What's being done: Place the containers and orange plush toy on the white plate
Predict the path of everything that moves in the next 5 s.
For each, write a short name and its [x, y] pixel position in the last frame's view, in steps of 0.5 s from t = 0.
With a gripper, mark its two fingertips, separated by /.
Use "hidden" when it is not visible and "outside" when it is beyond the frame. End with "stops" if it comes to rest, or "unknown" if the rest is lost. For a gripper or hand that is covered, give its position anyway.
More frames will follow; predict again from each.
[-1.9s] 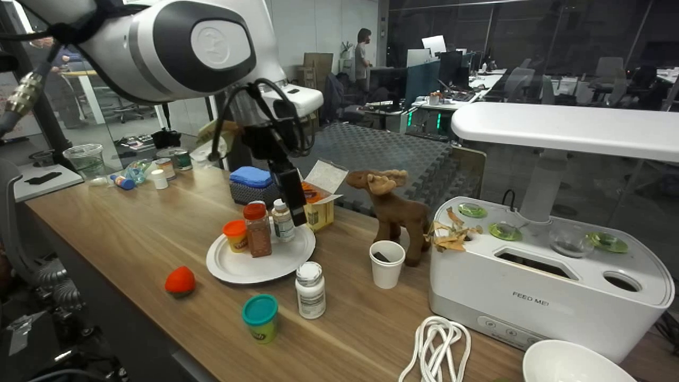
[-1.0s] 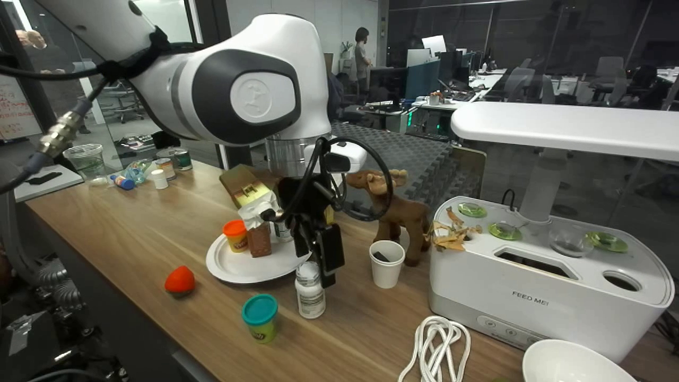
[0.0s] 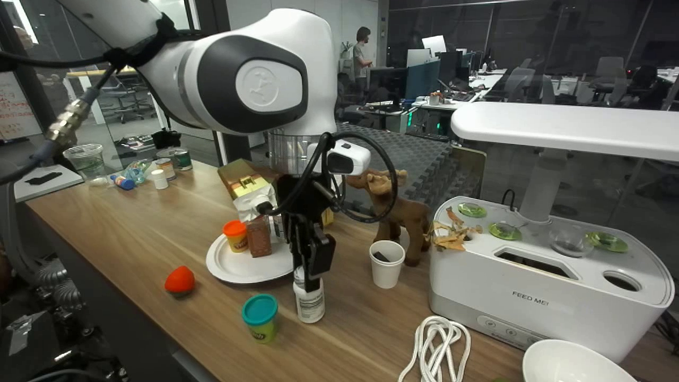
white pill bottle: [309, 294] [311, 277] [293, 244] [281, 240] [283, 238] stops
gripper: [312, 289]/[300, 275] [314, 271]/[304, 258] [294, 237]/[285, 227] [282, 233]/[274, 224] [283, 234]/[277, 224] [301, 227]/[290, 209] [328, 221]/[314, 198] [304, 262]/[292, 232] [246, 315]/[240, 274] [243, 330]/[241, 284] [258, 339]/[255, 296]

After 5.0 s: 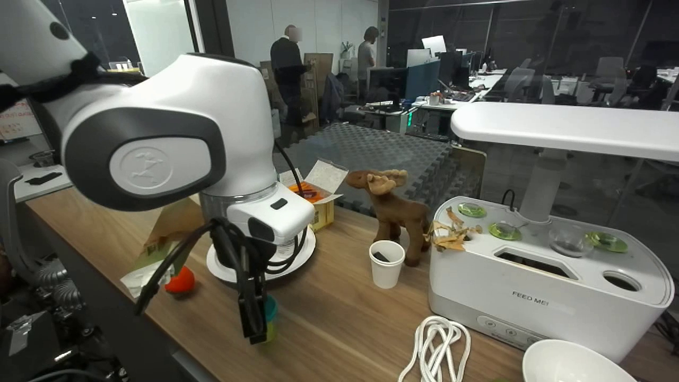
Play-Doh tub with teal lid: [261, 318] [267, 312] [271, 285] [264, 256] [264, 254] [269, 254] stops
gripper: [258, 339]/[255, 296] [276, 323]/[272, 298] [285, 289]/[278, 268] [271, 256]/[265, 240] [274, 260]/[267, 245] [281, 260]/[273, 242] [295, 247]/[283, 220] [284, 234]/[273, 207] [224, 250]/[222, 221] [157, 268]/[159, 238] [151, 280]/[152, 249]

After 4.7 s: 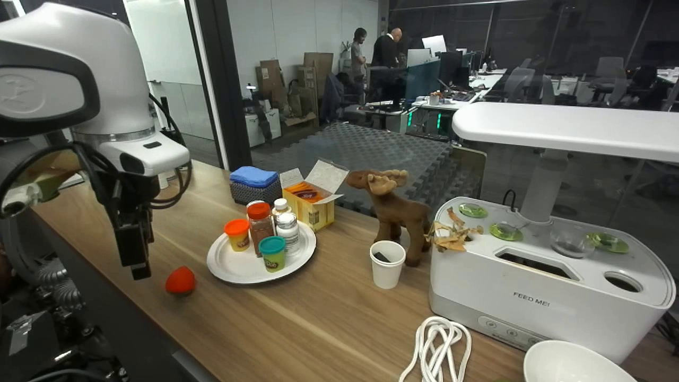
orange plush toy: [180, 281] [180, 281] [180, 281] [180, 282] [179, 284] [188, 269] [199, 256] [216, 251] [231, 248] stops
gripper: [144, 274]/[147, 243] [156, 287]/[155, 255] [162, 304]/[158, 272] [186, 297]/[178, 268] [188, 294]/[183, 278] [190, 290]/[187, 275] [208, 260]/[205, 247] [222, 264]/[220, 250] [239, 256]/[237, 239] [247, 239]/[242, 214] [220, 221]/[209, 200]

